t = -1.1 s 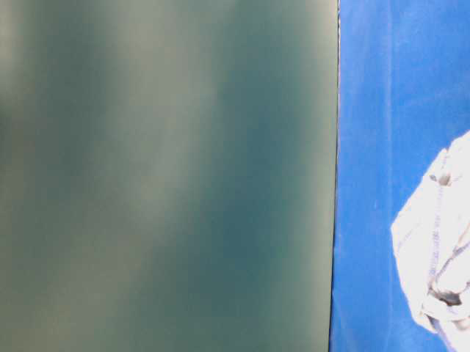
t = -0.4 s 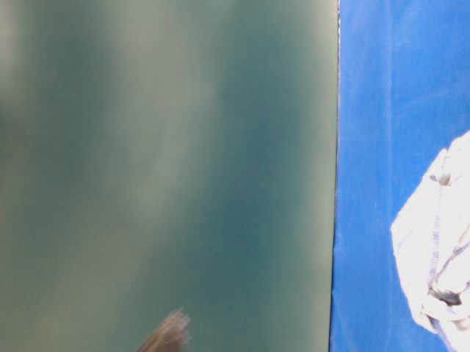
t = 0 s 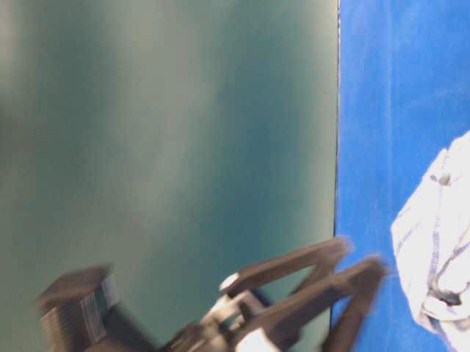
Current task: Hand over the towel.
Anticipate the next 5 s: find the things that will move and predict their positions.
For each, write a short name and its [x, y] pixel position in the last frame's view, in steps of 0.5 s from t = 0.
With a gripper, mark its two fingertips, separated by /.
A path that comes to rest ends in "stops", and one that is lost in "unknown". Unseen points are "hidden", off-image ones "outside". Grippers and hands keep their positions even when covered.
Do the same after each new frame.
white towel with blue stripes: [444, 246] [445, 245] [446, 240] [271, 213] [120, 206] [118, 209] [120, 223] [128, 248] [133, 246] [128, 236] [192, 219]
left gripper: [383, 263]/[347, 243] [469, 257]/[468, 230] [469, 238]/[469, 232] [221, 210]/[214, 204] [49, 214]/[44, 208] [46, 213]/[42, 208] [47, 213]/[42, 208] [50, 214]/[45, 209] [59, 219]/[59, 215] [32, 247]/[48, 251] [39, 315]/[30, 311]
right gripper: outside outside outside outside outside outside [137, 159]/[144, 155] [157, 268]/[157, 243] [170, 250]/[168, 243] [163, 235]/[161, 229] [213, 213]/[211, 207]

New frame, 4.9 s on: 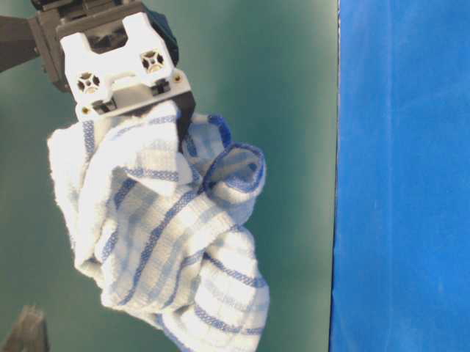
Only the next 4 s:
white towel with blue stripes: [162, 224] [334, 198] [444, 187] [444, 189] [450, 189] stops
left gripper: [38, 312]/[29, 308] [41, 328]/[31, 328] [46, 325]/[35, 326] [52, 322]/[41, 323] [54, 321]/[43, 322] [56, 320]/[45, 321] [56, 320]/[45, 321] outside outside
right gripper: [187, 220]/[185, 214] [334, 180]/[331, 176] [469, 192]/[469, 188] [469, 195]/[469, 190] [383, 179]/[374, 175] [186, 130]/[183, 117] [64, 69]/[39, 51] [59, 32]/[33, 10] outside

